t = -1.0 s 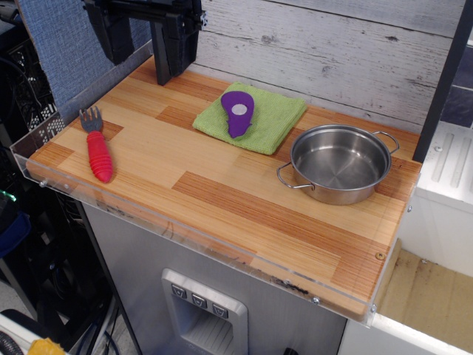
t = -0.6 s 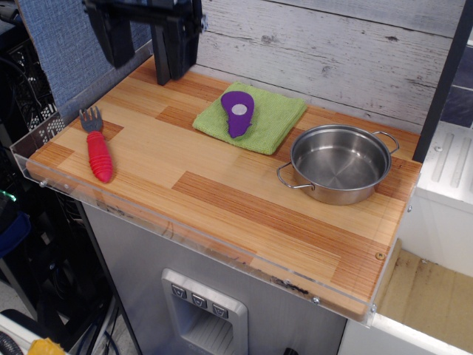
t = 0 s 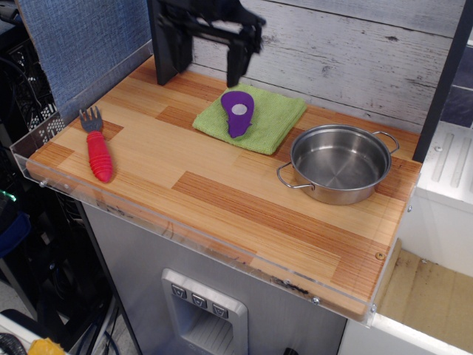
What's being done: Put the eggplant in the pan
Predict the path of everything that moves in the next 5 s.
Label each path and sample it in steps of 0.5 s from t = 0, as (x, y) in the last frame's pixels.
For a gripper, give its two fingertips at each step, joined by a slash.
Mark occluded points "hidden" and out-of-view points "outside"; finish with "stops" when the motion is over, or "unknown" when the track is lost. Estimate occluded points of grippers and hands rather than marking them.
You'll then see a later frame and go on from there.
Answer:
purple toy eggplant: (238, 112) (238, 112) (238, 112) (238, 112) (237, 112) (236, 105) (235, 63) (294, 101) (330, 148) (343, 163) (349, 160)
black robot gripper: (181, 72)/(232, 86) (206, 103)/(254, 116) (208, 117)/(256, 125) (209, 124)/(255, 130) (216, 132)/(253, 138) (219, 126)/(250, 130) (218, 85)/(250, 87) (271, 122)/(305, 130) (304, 168)/(339, 180) (317, 181)/(352, 193) (324, 177)/(359, 189)

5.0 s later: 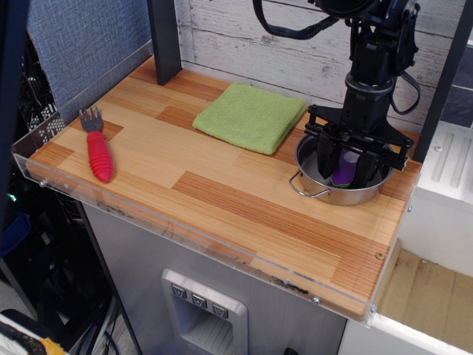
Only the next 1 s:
black robot gripper: (324, 177)/(359, 189) (285, 112)/(331, 124) (246, 47)/(303, 58)

